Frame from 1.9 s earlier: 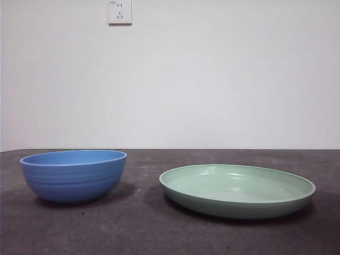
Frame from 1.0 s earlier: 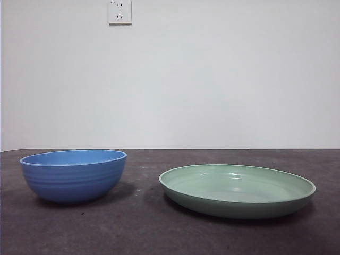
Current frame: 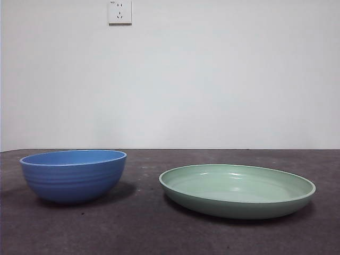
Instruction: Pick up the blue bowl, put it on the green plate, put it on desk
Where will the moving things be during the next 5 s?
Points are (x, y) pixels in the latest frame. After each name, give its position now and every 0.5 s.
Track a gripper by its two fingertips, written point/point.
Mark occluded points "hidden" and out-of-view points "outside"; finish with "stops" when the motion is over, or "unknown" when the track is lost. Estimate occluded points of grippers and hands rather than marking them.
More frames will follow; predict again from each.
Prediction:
blue bowl: (73, 176) (73, 176) (73, 176) (73, 176) (73, 176) (73, 176) (74, 176) (74, 176) (75, 168) (88, 140) (141, 120)
left gripper: outside outside outside outside (4, 101)/(54, 72) (7, 157)/(60, 130) (14, 178)/(63, 156) (28, 173)/(53, 164) (37, 169)/(46, 166) (52, 143)/(57, 139) (103, 120)/(108, 117)

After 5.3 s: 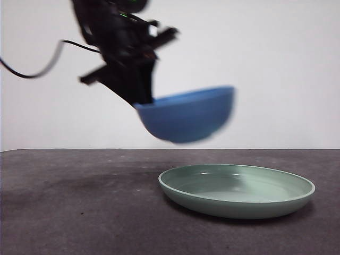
blue bowl: (185, 115) (234, 165) (234, 174) stops
left gripper: (145, 114)/(150, 111) (190, 156)/(195, 154) (186, 162)/(219, 154) (180, 90)/(231, 70) outside outside outside outside outside outside outside
right gripper: outside outside outside outside outside outside outside (316, 50)/(339, 66) (306, 94)/(339, 109) (294, 152)/(336, 164) (287, 179)/(317, 186)

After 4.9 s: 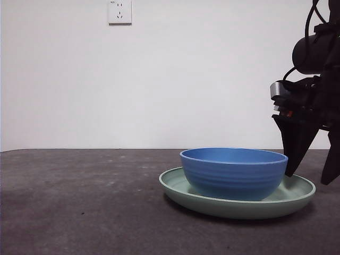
blue bowl: (234, 174) (234, 174) (219, 156) (187, 148) (151, 172) stops
green plate: (237, 191) (237, 191) (222, 172) (190, 164) (152, 189) stops
right gripper: (288, 176)/(324, 184) (282, 184)/(301, 189) (273, 165)/(277, 167) (242, 155)/(247, 157) (209, 180)/(219, 184) (204, 143)/(243, 162) (232, 40)/(283, 69) outside outside outside outside

